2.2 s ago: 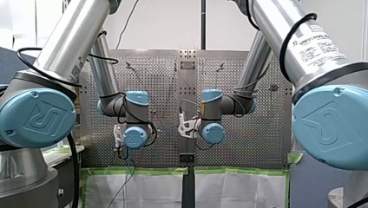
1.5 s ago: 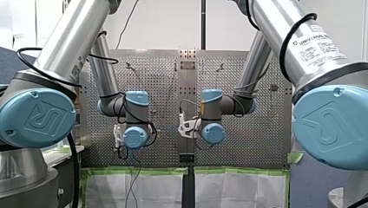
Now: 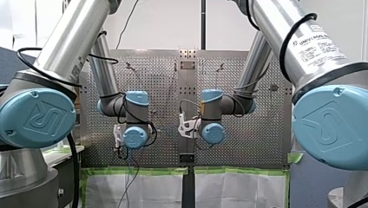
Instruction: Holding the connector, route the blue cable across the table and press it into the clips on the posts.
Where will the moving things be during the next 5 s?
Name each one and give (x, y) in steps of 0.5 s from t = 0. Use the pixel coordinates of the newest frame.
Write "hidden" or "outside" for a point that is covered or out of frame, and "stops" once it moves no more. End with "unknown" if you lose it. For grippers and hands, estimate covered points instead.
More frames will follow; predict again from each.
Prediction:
blue cable: (140, 145) (140, 145) (140, 145) (140, 145) (140, 146) (139, 146) (137, 145) (134, 139) (131, 133) (129, 126) (128, 121)
robot's left gripper: (150, 126) (150, 126) (150, 126) (149, 127) (149, 128) (145, 126) (131, 122) (134, 114) (131, 105) (125, 94) (121, 81)
robot's right gripper: (197, 124) (197, 124) (197, 124) (197, 124) (197, 124) (195, 128) (199, 151) (189, 137) (177, 109) (171, 80) (166, 79)

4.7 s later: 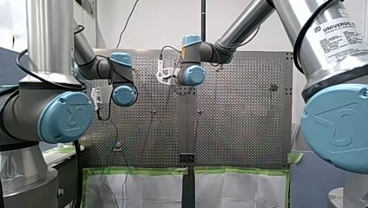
blue cable: (128, 123) (127, 119) (126, 116) (125, 113) stops
robot's left gripper: (123, 90) (122, 78) (120, 70) (120, 64) (120, 61) (118, 61) (118, 67) (119, 69) (118, 72) (112, 71) (118, 77)
robot's right gripper: (169, 80) (165, 75) (164, 63) (162, 66) (161, 66) (159, 69) (159, 67) (161, 61) (163, 60) (162, 64) (161, 71)

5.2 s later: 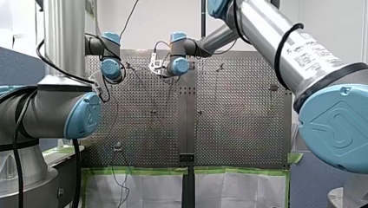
robot's left gripper: (117, 75) (122, 70) (132, 65) (136, 65) (139, 72) (138, 72) (137, 78) (136, 92) (137, 108) (139, 109) (142, 113)
robot's right gripper: (161, 74) (162, 76) (162, 76) (162, 76) (163, 76) (164, 76) (164, 82) (166, 96) (168, 108) (172, 110) (173, 110)

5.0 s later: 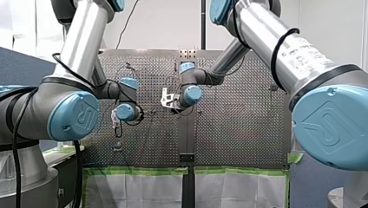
robot's left gripper: (142, 113) (142, 113) (143, 112) (144, 111) (141, 114) (139, 116) (141, 111) (150, 105) (161, 107) (163, 108) (164, 110)
robot's right gripper: (173, 110) (175, 116) (178, 111) (182, 110) (183, 110) (183, 110) (182, 111) (185, 112) (187, 112) stops

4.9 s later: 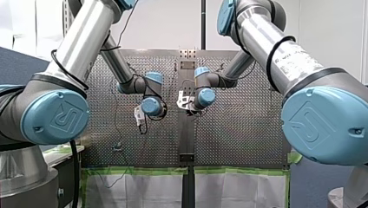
blue cable: (129, 116) (129, 116) (129, 116) (129, 116) (129, 116) (129, 116) (129, 113) (129, 110) (130, 107) stops
robot's left gripper: (163, 110) (167, 111) (168, 113) (167, 112) (166, 113) (163, 108) (163, 95) (162, 90) (164, 72) (166, 65) (164, 65)
robot's right gripper: (189, 112) (189, 112) (192, 111) (193, 111) (191, 111) (189, 108) (190, 93) (195, 85) (196, 70) (197, 61) (196, 64)

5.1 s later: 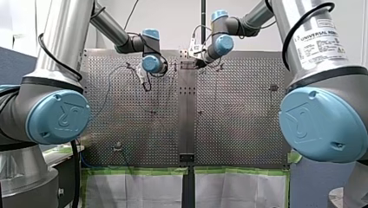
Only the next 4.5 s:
robot's left gripper: (164, 66) (165, 70) (164, 72) (164, 75) (164, 73) (166, 69) (171, 58) (182, 55) (185, 53) (188, 59)
robot's right gripper: (197, 64) (203, 67) (207, 65) stops

